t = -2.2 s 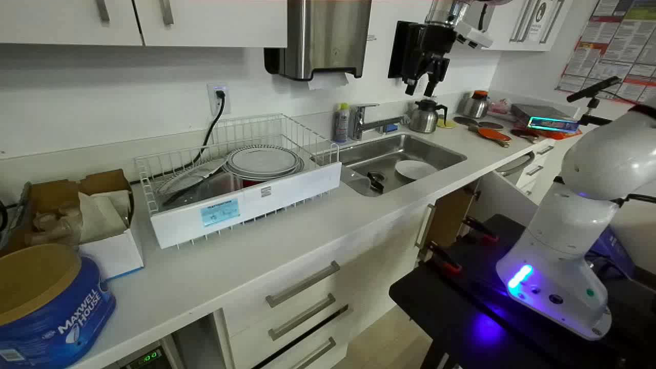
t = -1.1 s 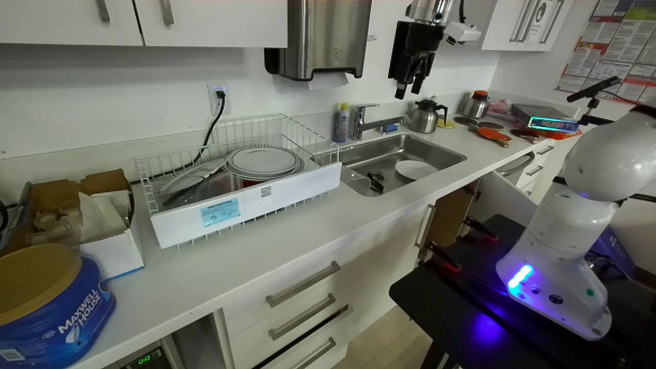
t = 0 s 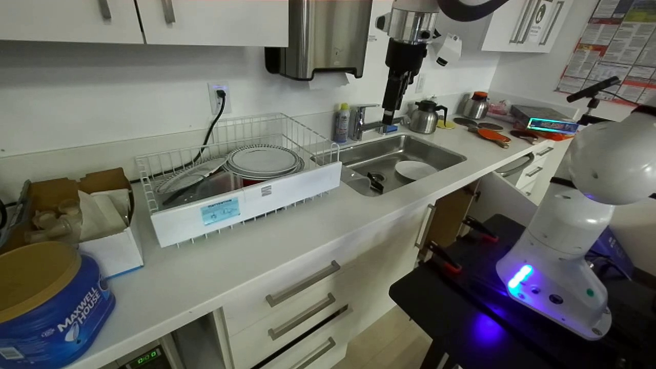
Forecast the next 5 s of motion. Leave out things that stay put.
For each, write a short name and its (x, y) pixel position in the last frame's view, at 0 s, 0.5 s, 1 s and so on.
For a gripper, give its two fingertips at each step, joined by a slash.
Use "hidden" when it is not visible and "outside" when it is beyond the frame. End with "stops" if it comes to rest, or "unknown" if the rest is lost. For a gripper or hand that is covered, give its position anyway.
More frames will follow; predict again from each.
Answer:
gripper: (394, 109)/(386, 123) (379, 125)/(382, 152) (349, 168)/(360, 202) (342, 188)/(355, 223) (345, 198)/(361, 235) (354, 235)/(378, 276) (338, 279)/(368, 313) (334, 296)/(365, 328) (339, 299)/(369, 330) (342, 310)/(360, 344) (338, 299)/(343, 331)

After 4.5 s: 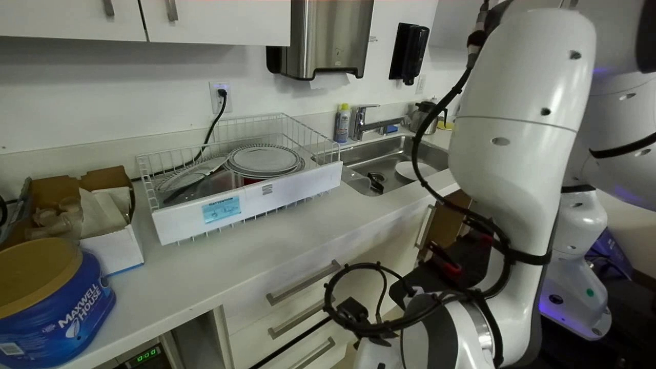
gripper: (341, 309)/(359, 344) (337, 299)/(342, 331) (333, 308)/(336, 339) (328, 309)/(330, 340) (323, 307)/(321, 334) (312, 295)/(309, 318) (304, 287)/(303, 309) (301, 282)/(299, 303) (299, 282)/(298, 294) (299, 289)/(299, 290) (301, 287)/(301, 287)

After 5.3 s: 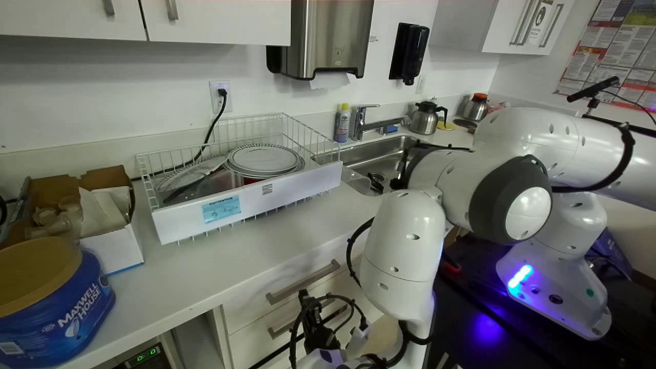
white drawer with metal handle: (295, 285) (295, 285) (295, 285) (295, 285) (295, 285) (296, 286) (298, 290) (302, 303) (309, 313) (311, 317) (312, 319)
gripper: (303, 292)/(303, 295) (303, 290)/(302, 306) (300, 276)/(300, 295) (296, 275)/(297, 293) (293, 278)/(294, 286) (294, 284)/(294, 287) (300, 291)/(300, 295) (317, 314)/(317, 317) (336, 339)/(336, 343) (346, 352)/(346, 356) (357, 345)/(356, 361)

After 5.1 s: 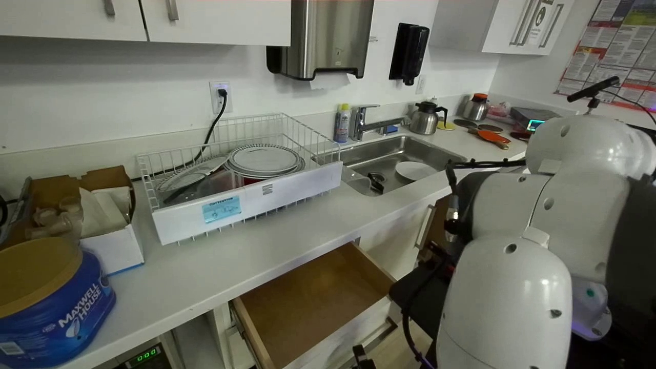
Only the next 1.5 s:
gripper: (357, 348)/(357, 366) (366, 354)/outside (375, 330)/outside (385, 283)/(397, 335)

